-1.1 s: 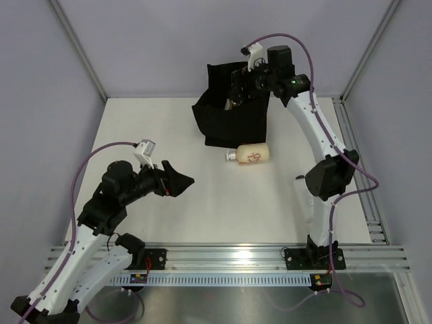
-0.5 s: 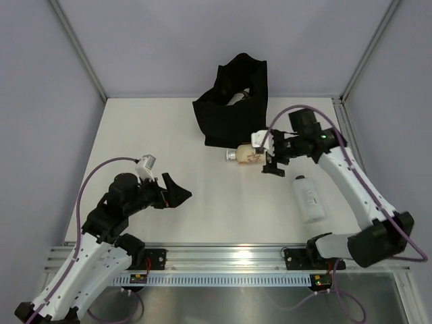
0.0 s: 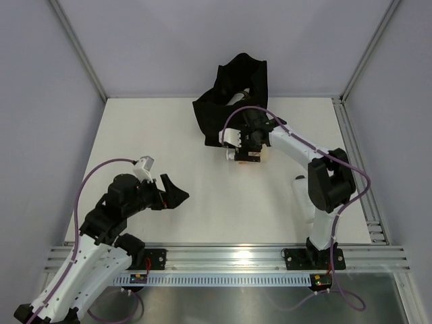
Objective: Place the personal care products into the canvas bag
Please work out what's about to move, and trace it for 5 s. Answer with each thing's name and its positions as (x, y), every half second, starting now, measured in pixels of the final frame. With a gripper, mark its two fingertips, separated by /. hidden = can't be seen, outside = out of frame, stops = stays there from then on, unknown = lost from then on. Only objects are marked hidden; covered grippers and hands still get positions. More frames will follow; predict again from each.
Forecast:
cream pump bottle: (249, 154) (250, 155) (251, 169) (227, 88) (231, 82) (234, 105) stops
white bottle with black cap: (308, 198) (308, 198) (308, 198) (308, 198) (308, 198) (308, 198) (308, 198) (309, 198) (310, 198) (306, 192) (288, 116)
robot's left gripper: (171, 194)/(188, 194) (170, 195)/(187, 195) (169, 194)/(186, 195) (169, 193)/(186, 195) (173, 187)/(191, 190) (172, 185)/(189, 189) (167, 187)/(185, 192) (166, 191)/(183, 197) (165, 191)/(183, 197) (165, 190)/(182, 196) (162, 189)/(179, 196)
robot's right gripper: (249, 159)/(248, 138) (251, 166)/(250, 148) (245, 177)/(249, 162) (216, 94)/(225, 79) (221, 79)/(237, 72) (234, 70)/(252, 53) (286, 174)/(304, 161) (297, 195)/(317, 187) (298, 197)/(317, 190) (294, 190)/(310, 186) (279, 108)/(293, 106)

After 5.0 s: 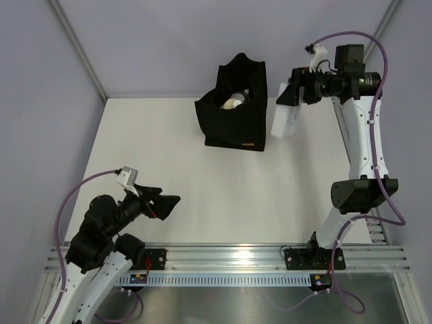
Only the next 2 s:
white bottle with black cap: (286, 110) (238, 75) (242, 86) (250, 104) (250, 104)
robot's right gripper: (277, 102)/(291, 100) (232, 64)/(245, 63) (228, 79)/(245, 72) (262, 84)/(285, 76) (303, 156)/(329, 156)

